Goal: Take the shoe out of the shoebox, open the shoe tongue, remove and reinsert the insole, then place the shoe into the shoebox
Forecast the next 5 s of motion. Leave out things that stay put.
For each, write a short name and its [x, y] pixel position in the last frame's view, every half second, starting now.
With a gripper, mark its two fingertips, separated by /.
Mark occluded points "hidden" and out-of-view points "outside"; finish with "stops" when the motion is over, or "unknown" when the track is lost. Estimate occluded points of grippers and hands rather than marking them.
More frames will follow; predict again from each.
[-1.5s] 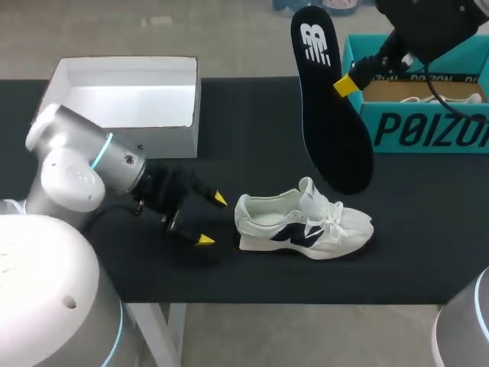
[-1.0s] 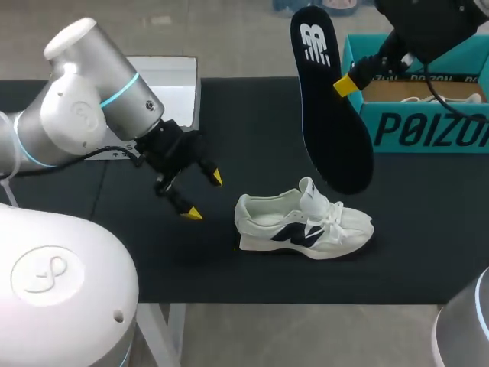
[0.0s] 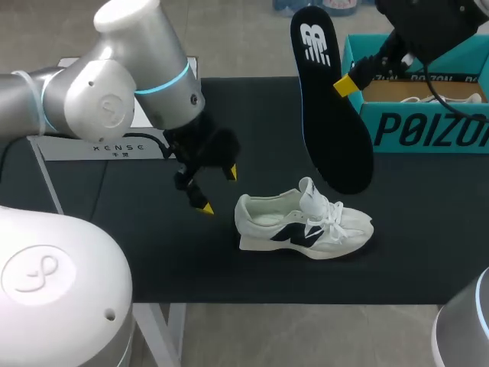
white sneaker: [303, 225] [303, 225] [303, 225] [303, 225] [303, 225] [303, 225] [304, 224] [308, 220] [293, 215] stops
black and blue insole: [329, 103] [334, 102] [338, 101] [343, 99] stops
robot's left gripper: [230, 183]/[210, 213] [232, 182]/[212, 211] [235, 178]/[215, 208] [263, 170]/[245, 201] [282, 179]/[268, 208] [287, 193]/[278, 213] [281, 203]/[280, 204] [296, 189]/[295, 190] [296, 178]/[294, 179] [300, 191]/[299, 191] [306, 195]/[304, 195]
robot's right gripper: [338, 92]/[338, 92] [346, 86]/[346, 85] [353, 88]/[354, 88] stops

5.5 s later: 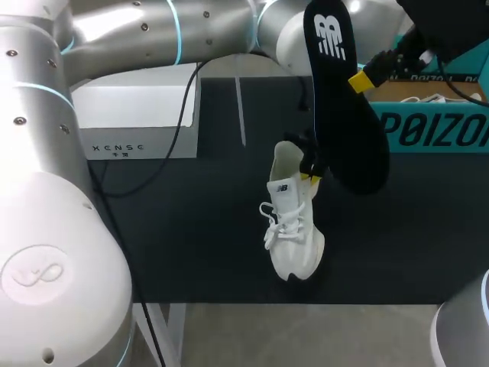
black and blue insole: [344, 99] [344, 99] [344, 99] [344, 99] [344, 99] [344, 99] [344, 99] [344, 99] [344, 99] [344, 99] [363, 104]
robot's left gripper: [306, 186]/[304, 185] [309, 188]/[308, 188] [334, 178]/[307, 177] [326, 127]/[287, 137] [292, 137]/[256, 156] [279, 131]/[257, 164] [273, 134]/[265, 171] [260, 133]/[266, 165] [274, 131]/[279, 160] [293, 125]/[295, 154] [293, 126]/[294, 154]
robot's right gripper: [353, 88]/[354, 88] [353, 88]/[354, 88] [353, 88]/[354, 88] [353, 88]/[354, 88] [353, 88]/[354, 88] [353, 88]/[354, 88] [353, 88]/[354, 88] [353, 88]/[354, 88] [353, 88]/[354, 88] [353, 88]/[354, 88] [369, 91]/[369, 91]

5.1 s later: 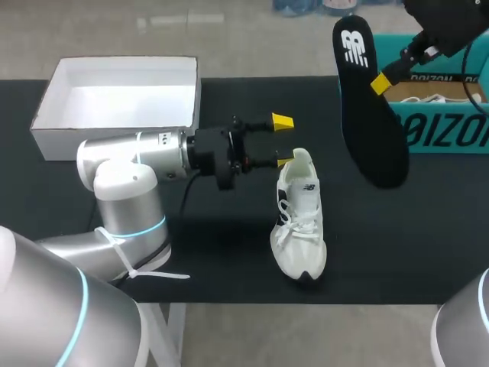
black and blue insole: [368, 105] [379, 118] [356, 131] [339, 141] [316, 140] [317, 144] [317, 148] [312, 151] stops
robot's left gripper: [293, 126]/[294, 154] [296, 131]/[295, 158] [310, 141]/[307, 163] [314, 145]/[311, 164] [314, 142]/[313, 160] [303, 144]/[303, 162] [298, 142]/[298, 160] [303, 139]/[303, 157] [312, 146]/[311, 159] [311, 150]/[311, 151] [308, 150]/[308, 150]
robot's right gripper: [374, 91]/[374, 91] [387, 102]/[387, 102] [363, 115]/[364, 115] [346, 125]/[346, 125] [322, 123]/[323, 123] [334, 116]/[335, 116] [338, 133]/[339, 133] [315, 133]/[315, 133] stops

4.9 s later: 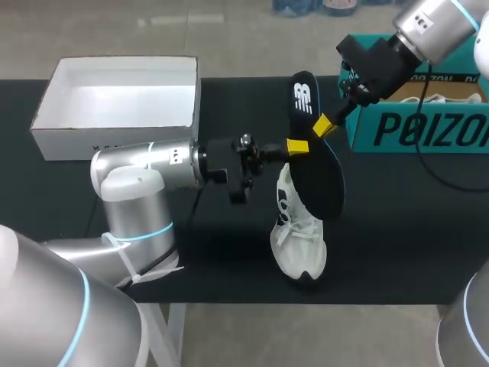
black and blue insole: [313, 149] [313, 149] [313, 149] [313, 151] [314, 151] [314, 151] [314, 151] [314, 151] [314, 151] [308, 150] [291, 147]
robot's left gripper: [308, 148]/[308, 149] [308, 149]/[308, 150] [307, 149]/[307, 150] [307, 149]/[307, 150] [307, 149]/[307, 150] [307, 149]/[307, 150] [307, 149]/[307, 150] [307, 149]/[307, 150] [307, 149]/[307, 150] [302, 145]/[302, 146] [284, 141]/[284, 143]
robot's right gripper: [317, 134]/[317, 134] [315, 136]/[316, 136] [315, 135]/[315, 135] [318, 133]/[332, 134] [345, 125]/[370, 122] [396, 110]/[429, 90] [428, 103]/[462, 64] [408, 113]/[437, 79] [407, 112]/[436, 78] [400, 103]/[431, 70] [381, 101]/[414, 70]

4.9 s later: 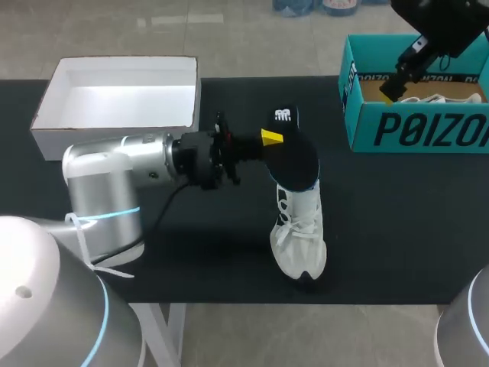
black and blue insole: [291, 150] [289, 136] [287, 123] [282, 107] [281, 105] stops
robot's left gripper: [283, 142]/[283, 144] [284, 137]/[284, 139] [283, 131]/[283, 134] [279, 117]/[279, 119] [278, 115]/[278, 116] [276, 109]/[276, 109] stops
robot's right gripper: [385, 102]/[418, 69] [377, 107]/[410, 78] [390, 113]/[424, 85] [389, 112]/[422, 84] [388, 109]/[420, 81] [389, 105]/[422, 77] [392, 104]/[426, 75] [378, 112]/[410, 72] [378, 102]/[412, 63] [375, 107]/[409, 68] [372, 105]/[406, 67]

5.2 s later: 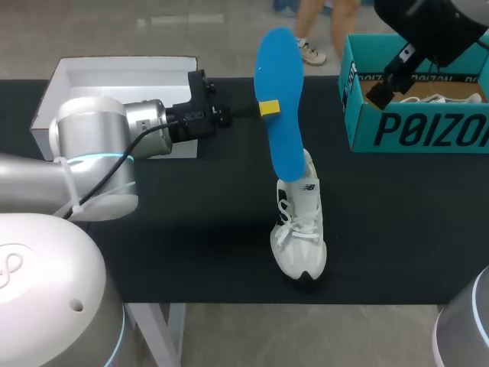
black and blue insole: [281, 103] [289, 111] [286, 111] [284, 111] [285, 124] [286, 134] [288, 142] [274, 111] [272, 126] [278, 132] [278, 128]
robot's left gripper: [278, 107]/[278, 107] [286, 115]/[287, 115] [281, 122]/[281, 123] [280, 122]/[280, 123] [282, 127]/[282, 129] [278, 143]/[277, 146] [277, 142]/[277, 144] [260, 98]/[259, 100] [264, 117]/[263, 119] [273, 123]/[272, 124] [269, 119]/[268, 120]

